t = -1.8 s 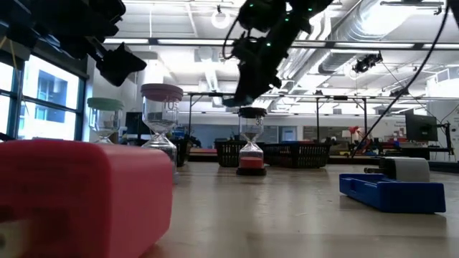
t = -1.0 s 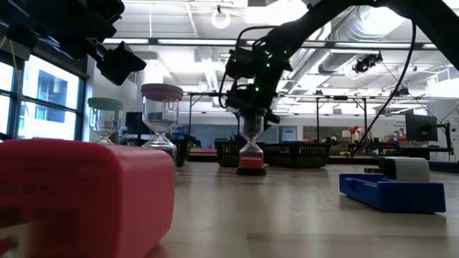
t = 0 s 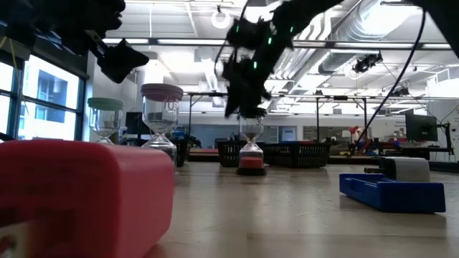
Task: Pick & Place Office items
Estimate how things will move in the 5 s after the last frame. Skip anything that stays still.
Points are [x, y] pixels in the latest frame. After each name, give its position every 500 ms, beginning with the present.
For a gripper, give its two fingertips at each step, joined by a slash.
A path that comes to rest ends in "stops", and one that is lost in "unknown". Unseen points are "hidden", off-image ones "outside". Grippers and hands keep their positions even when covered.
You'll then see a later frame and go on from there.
robot's left gripper: [147, 61]/[122, 29] [151, 57]/[125, 31] [155, 48]/[129, 17] [161, 47]/outside [157, 30]/outside [142, 1]/outside [126, 38]/[91, 8] [127, 38]/[93, 5] [129, 45]/[95, 16] [111, 67]/[66, 48] [118, 84]/[83, 79]
robot's right gripper: [225, 115]/[236, 118] [230, 49]/[240, 58] [245, 38]/[259, 45] [244, 55]/[258, 62] [246, 53]/[260, 60] [248, 49]/[261, 56] [248, 48]/[262, 57] [249, 46]/[262, 55] [254, 45]/[266, 54] [260, 39]/[271, 51] [259, 33]/[270, 47]

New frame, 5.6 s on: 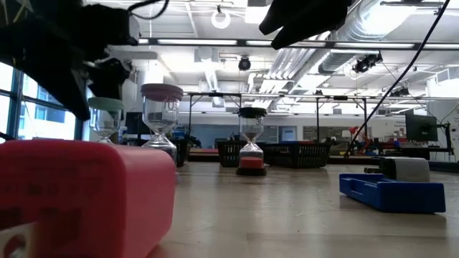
green-capped hourglass: [105, 138] [105, 138] [114, 127] [137, 101] [161, 75] [179, 71] [182, 86] [179, 104] [175, 123] [173, 129] [164, 132]
robot's left gripper: [119, 120]/[88, 122] [118, 125]/[93, 128] [119, 124]/[106, 125] [139, 101]/[130, 101] [167, 57]/[166, 54] [181, 70]/[184, 66] [185, 79]/[189, 75] [173, 113]/[178, 113] [176, 125]/[182, 127] [176, 125]/[182, 127] [164, 123]/[168, 127]
robot's right gripper: [262, 32]/[273, 46] [262, 32]/[273, 46] [262, 32]/[273, 46] [266, 30]/[275, 46] [268, 31]/[277, 46] [268, 31]/[277, 46] [267, 32]/[276, 45] [268, 31]/[277, 45] [273, 43]/[281, 56] [275, 41]/[283, 54] [275, 41]/[283, 54]

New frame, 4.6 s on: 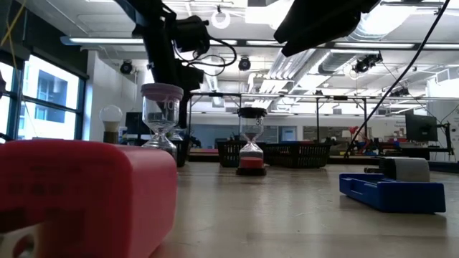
green-capped hourglass: [173, 129] [162, 133] [159, 135] [155, 137] hidden hidden hidden hidden hidden hidden hidden
robot's left gripper: [174, 124]/[181, 126] [161, 123]/[166, 128] [156, 112]/[159, 117] [152, 113]/[156, 116] [148, 123]/[155, 125] [150, 125]/[158, 126] [152, 124]/[161, 125] [152, 124]/[162, 125] [157, 97]/[167, 94] [141, 45]/[142, 24] [129, 43]/[124, 27]
robot's right gripper: [275, 41]/[283, 54] [275, 41]/[283, 54] [277, 41]/[284, 55] [277, 36]/[283, 51] [273, 36]/[280, 49] [273, 36]/[280, 49] [273, 36]/[280, 49] [273, 36]/[280, 49] [274, 36]/[280, 49] [276, 32]/[281, 48] [352, 29]/[329, 69]

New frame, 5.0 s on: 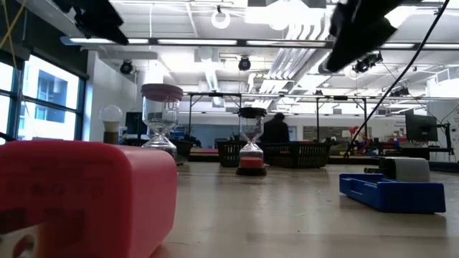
grey and black pencil sharpener: [403, 174] [403, 174] [403, 174] [403, 174] [405, 174] [373, 126] [314, 94] [288, 121] hidden hidden hidden
robot's left gripper: [129, 43]/[124, 27] [136, 61]/[132, 48] [140, 68]/[136, 55] [136, 84]/[133, 75] [133, 94]/[129, 85] [133, 93]/[129, 85] [133, 94]/[128, 86] [132, 93]/[126, 86] [134, 91]/[128, 83] [135, 90]/[129, 83] [137, 88]/[131, 80]
robot's right gripper: [352, 29]/[329, 69] [397, 88]/[387, 104] [423, 151]/[402, 142] [404, 192]/[388, 173] [400, 196]/[390, 187] [381, 146]/[374, 139] [304, 90]/[307, 87] [292, 134]/[298, 133] [288, 149]/[295, 149] [273, 142]/[293, 143] [271, 75]/[285, 89]

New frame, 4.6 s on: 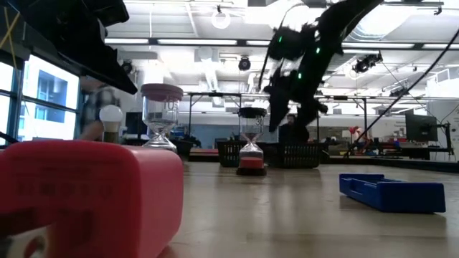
black-capped hourglass with red sand: [252, 142] [252, 142] [252, 142] [252, 142] [252, 142] [247, 142] [246, 142] [234, 119] [222, 19] hidden [182, 0]
robot's left gripper: [135, 90]/[129, 83] [140, 84]/[134, 75] [143, 81]/[137, 72] [143, 81]/[137, 71] [143, 81]/[136, 71] [143, 82]/[136, 72] [142, 82]/[136, 72] [144, 80]/[138, 70] outside outside outside
robot's right gripper: [271, 132]/[290, 135] [276, 66]/[289, 83] [277, 61]/[291, 73] [264, 101]/[279, 102] [261, 115]/[277, 110] [240, 137]/[257, 127] [230, 135]/[243, 130] [218, 108]/[226, 107] outside outside outside

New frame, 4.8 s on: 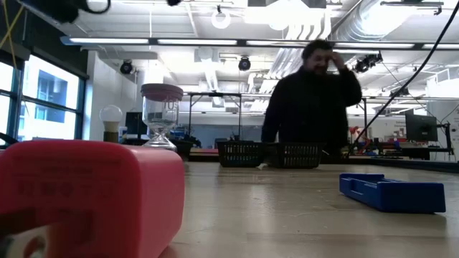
black-capped hourglass with red sand: [179, 0] [185, 0] [191, 0] [195, 0] [196, 0] [194, 0] [193, 3] [193, 7] [189, 22] [175, 83] [165, 122]
robot's left gripper: outside outside outside outside outside outside outside outside [172, 30]/[171, 23] [170, 93]/[171, 93] [168, 108]/[169, 110]

